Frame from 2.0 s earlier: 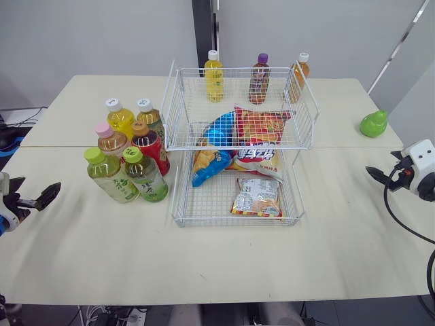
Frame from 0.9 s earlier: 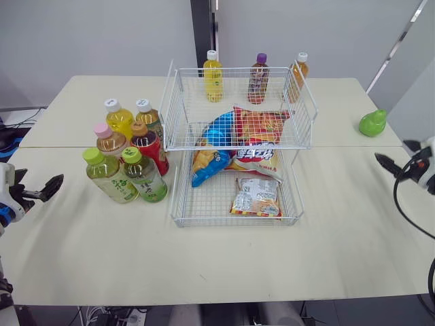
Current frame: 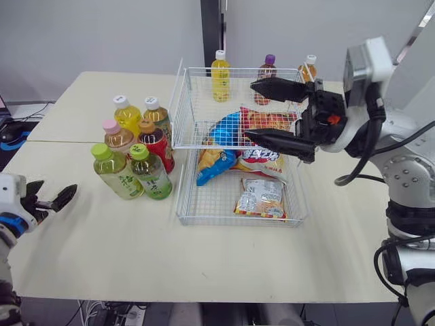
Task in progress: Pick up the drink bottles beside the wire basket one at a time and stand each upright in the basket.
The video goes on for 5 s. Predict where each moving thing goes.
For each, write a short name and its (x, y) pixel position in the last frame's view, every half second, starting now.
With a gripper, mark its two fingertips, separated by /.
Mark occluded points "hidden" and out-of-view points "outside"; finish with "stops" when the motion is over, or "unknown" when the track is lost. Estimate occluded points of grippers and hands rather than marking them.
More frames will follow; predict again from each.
pale green plum tea bottle: (116, 175) (116, 175) (116, 175) (116, 174) (117, 173) (108, 156) (73, 78) (129, 64) (207, 67) (285, 69) (282, 70)
left gripper: (44, 181)/(77, 185) (30, 203)/(65, 207) (70, 152)/(109, 159) (90, 143)/(123, 148) (99, 142)/(119, 145) (88, 119)/(105, 122) (46, 20)/(60, 20) (113, 4)/(127, 8) (207, 10)/(222, 17) (301, 15)/(317, 27) (231, 2)/(249, 5)
right gripper: (250, 85)/(244, 132) (236, 75)/(238, 136) (234, 72)/(235, 131) (237, 69)/(235, 129) (238, 70)/(236, 130) (242, 67)/(237, 125) (254, 61)/(244, 115) (276, 62)/(256, 111) (299, 65)/(270, 109) (322, 67)/(284, 107) (308, 68)/(277, 109)

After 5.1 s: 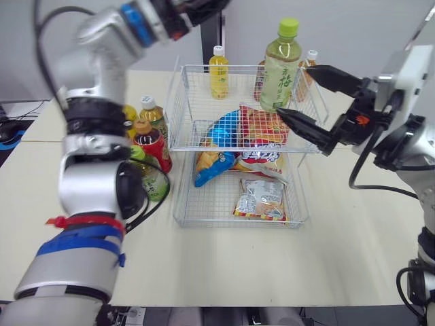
pink peach drink bottle: hidden hidden (122, 147) (122, 147) (122, 147) (122, 147) (107, 137) (112, 18) (233, 48) (249, 66) (250, 67)
left gripper: (217, 0)/(235, 0) (148, 65)/(174, 67) (78, 131)/(112, 134) (71, 126)/(107, 130) (100, 112)/(132, 120) (116, 116)/(131, 120) (94, 101)/(111, 105) outside (243, 0)/(256, 0) (263, 17)/(276, 27) (151, 24)/(180, 35)
right gripper: (305, 69)/(276, 109) (280, 75)/(260, 117) (254, 80)/(243, 125) (247, 82)/(238, 128) (254, 80)/(242, 127) (255, 79)/(241, 125) (254, 77)/(241, 123) (259, 62)/(241, 106) (296, 54)/(265, 98) (305, 58)/(272, 99) (282, 66)/(257, 108)

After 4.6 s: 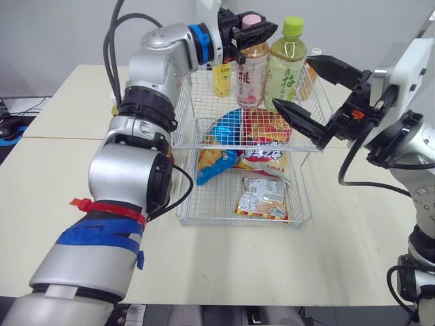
yellow drink bottle with white cap: (130, 123) (130, 123) (130, 123) (130, 123) (130, 123) (130, 123) (130, 123) (130, 123) (152, 76) (176, 26) (203, 49)
left gripper: (265, 17)/(278, 26) (133, 25)/(164, 36) (23, 36)/(69, 49) (51, 65)/(92, 73) (79, 94)/(114, 97) (96, 100)/(124, 102) (108, 97)/(130, 99) (121, 95)/(135, 97) outside outside (213, 12)/(226, 21)
right gripper: (305, 58)/(272, 99) (278, 67)/(255, 110) (254, 74)/(240, 119) (251, 73)/(238, 119) (248, 73)/(236, 119) (247, 72)/(235, 119) (247, 72)/(235, 119) (247, 71)/(234, 120) (261, 66)/(244, 113) (276, 61)/(254, 105) (284, 60)/(258, 104)

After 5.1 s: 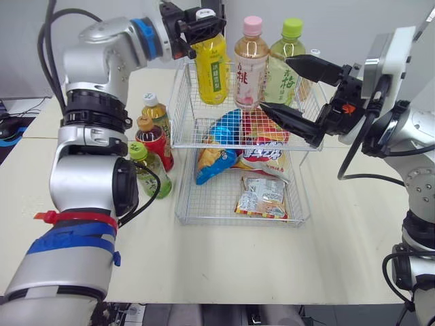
green tea bottle with printed green cap: (151, 173) (151, 173) (151, 173) (151, 173) (151, 173) (151, 173) (151, 173) (146, 161) (125, 94) (163, 61) (255, 80)
left gripper: (213, 12)/(226, 21) (220, 15)/(233, 25) (106, 18)/(135, 30) (62, 107)/(98, 118) (84, 175)/(120, 186) (125, 144)/(157, 155) (141, 140)/(166, 148) (138, 125)/(152, 129) (109, 47)/(125, 48) (160, 1)/(174, 7) (279, 20)/(288, 35)
right gripper: (285, 60)/(259, 104) (287, 59)/(260, 101) (273, 65)/(254, 109) (248, 89)/(246, 137) (231, 107)/(241, 159) (237, 100)/(240, 151) (241, 96)/(241, 146) (244, 93)/(242, 142) (260, 80)/(252, 128) (291, 71)/(274, 117) (325, 70)/(299, 113)

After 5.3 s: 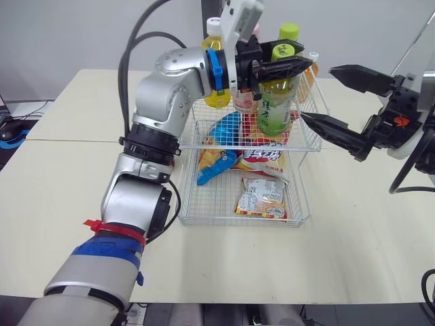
red drink bottle with orange cap: hidden hidden (156, 147) (156, 147) (156, 147) (156, 147) (156, 147) (153, 145) (135, 99) (167, 53) (229, 80)
left gripper: (304, 47)/(313, 61) (308, 24)/(328, 53) (218, 29)/(247, 50) (98, 106)/(131, 123) (95, 171)/(129, 179) (123, 126)/(155, 136) (146, 113)/(170, 123) (147, 113)/(160, 118) (133, 107)/(146, 112) outside (226, 23)/(239, 36)
right gripper: (329, 71)/(300, 113) (327, 76)/(299, 118) (297, 75)/(277, 121) (252, 83)/(244, 131) (248, 88)/(244, 137) (257, 84)/(249, 137) (263, 82)/(252, 134) (263, 80)/(251, 133) (265, 74)/(252, 124) (277, 63)/(258, 111) (286, 61)/(264, 109)

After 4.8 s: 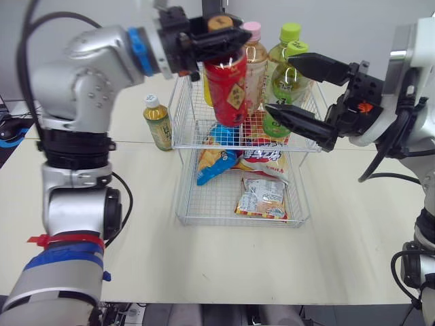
red drink bottle with orange cap: (226, 77) (233, 84) (240, 90) (246, 94) stops
amber tea bottle with dark green label: (158, 124) (158, 124) (158, 124) (158, 124) (158, 124) (158, 124) (158, 124) (166, 96) (173, 67) (180, 39) (200, 73)
left gripper: (243, 21)/(253, 33) (200, 27)/(218, 40) (157, 33)/(183, 47) (120, 72)/(151, 84) (90, 162)/(125, 164) (130, 103)/(160, 109) (143, 96)/(175, 98) (151, 64)/(177, 65) (159, 32)/(178, 33) (167, 0)/(180, 0) (205, 28)/(216, 37)
right gripper: (287, 59)/(265, 106) (283, 65)/(264, 114) (279, 71)/(262, 121) (269, 74)/(256, 126) (249, 75)/(242, 126) (260, 72)/(248, 124) (272, 69)/(256, 124) (273, 67)/(256, 123) (274, 66)/(257, 121) (275, 64)/(257, 120) (274, 68)/(255, 125)

